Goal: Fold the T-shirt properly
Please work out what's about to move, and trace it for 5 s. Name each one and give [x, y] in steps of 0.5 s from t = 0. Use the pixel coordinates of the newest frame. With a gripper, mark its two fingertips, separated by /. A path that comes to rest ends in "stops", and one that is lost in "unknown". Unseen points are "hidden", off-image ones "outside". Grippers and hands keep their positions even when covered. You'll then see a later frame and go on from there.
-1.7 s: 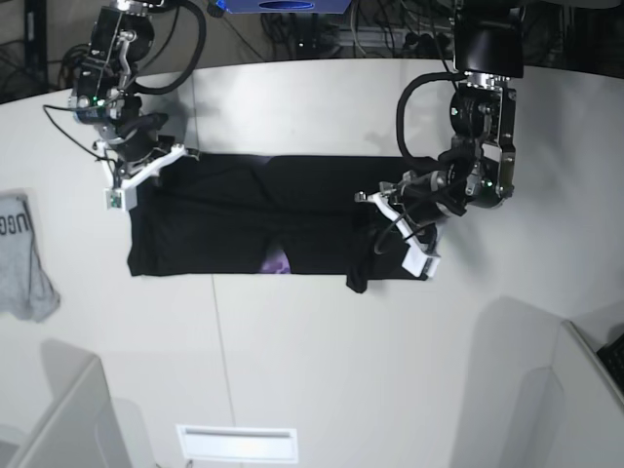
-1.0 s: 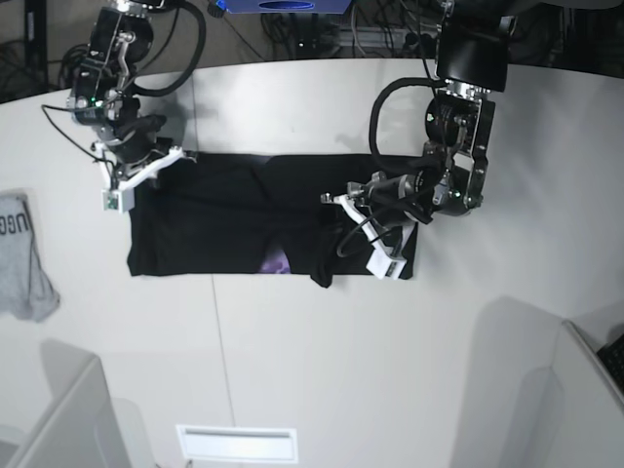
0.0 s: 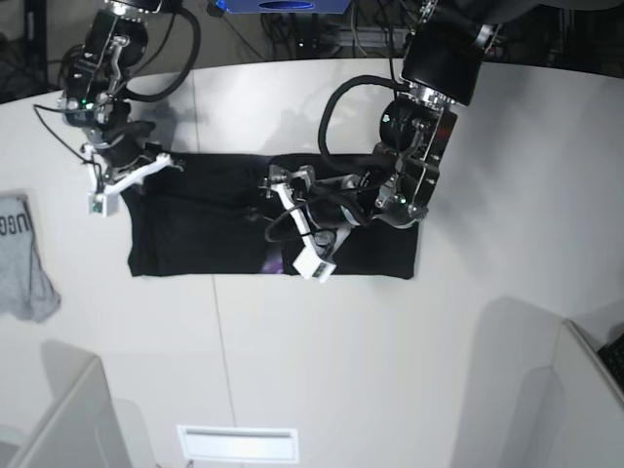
black T-shirt with sun print: [273, 214] [273, 214] [273, 214] [273, 214] [274, 215] [278, 216] [282, 216] [318, 220] [338, 222] [342, 222] [345, 222]
robot's left gripper: [272, 224]/[241, 211] [467, 239]/[467, 239] [487, 193]/[487, 193] [486, 199]/[486, 199] [446, 214]/[446, 214] [407, 220]/[407, 220] [402, 223]/[402, 223] [421, 222]/[421, 222] [430, 216]/[430, 216] [436, 205]/[435, 205] [485, 205]/[485, 205]
robot's right gripper: [152, 199]/[151, 199] [141, 241]/[114, 222] [125, 242]/[103, 222] [160, 229]/[132, 218] [179, 229]/[153, 221] [162, 224]/[159, 222] [192, 246]/[189, 245] [266, 252]/[262, 251] [321, 251]/[317, 250] [348, 252]/[344, 251] [360, 257]/[356, 256]

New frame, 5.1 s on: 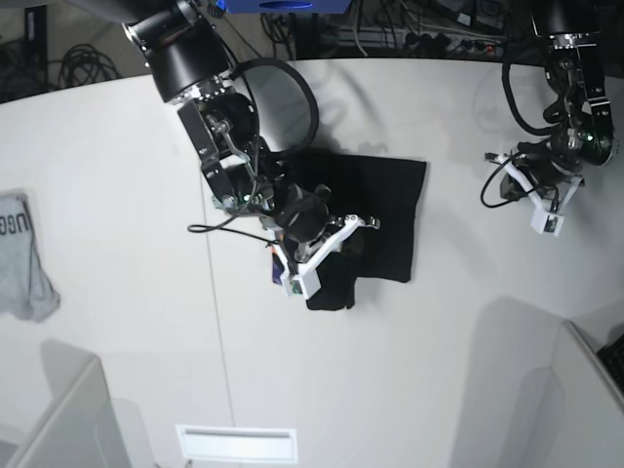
robot's left gripper: [498, 198]/[498, 198] [524, 189]/[524, 189] [524, 190]/[524, 190] [524, 190]/[524, 190] [523, 191]/[523, 191] [457, 219]/[457, 219] [473, 190]/[473, 190] [470, 188]/[469, 188] [460, 242]/[415, 237] [407, 232]/[366, 227] [388, 217]/[382, 216]
robot's right gripper: [356, 257]/[352, 256] [350, 251]/[346, 251] [375, 255]/[347, 251] [434, 240]/[399, 244] [388, 264]/[351, 268] [272, 246]/[271, 246] [290, 215]/[289, 215] [278, 226]/[278, 226] [264, 201]/[263, 201] [265, 197]/[264, 196] [214, 200]/[213, 200]

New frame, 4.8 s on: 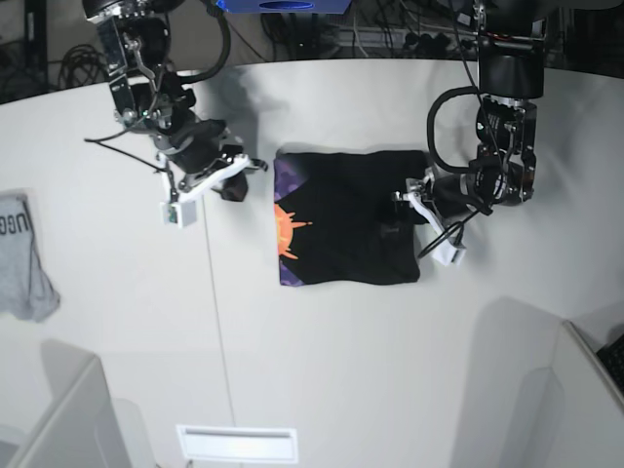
black T-shirt with sun print: [349, 217] [321, 207] [294, 194] [274, 177] [274, 171] [272, 171] [267, 186] stops
robot's left gripper: [391, 219]/[380, 218] [369, 222]/[364, 217] [320, 225]/[317, 217] [289, 214]/[289, 205] [283, 210]/[285, 201] [269, 208]/[271, 199] [258, 267]/[263, 227] [315, 309]/[315, 309] [401, 206]/[401, 206] [409, 61]/[409, 60] outside
robot's right gripper: [242, 205]/[241, 204] [181, 195]/[181, 195] [139, 175]/[138, 174] [128, 147]/[127, 147] [135, 138]/[135, 137] [134, 139]/[134, 139] [131, 142]/[130, 141] [131, 152]/[130, 151] [111, 142]/[110, 142] [86, 34]/[86, 34] outside

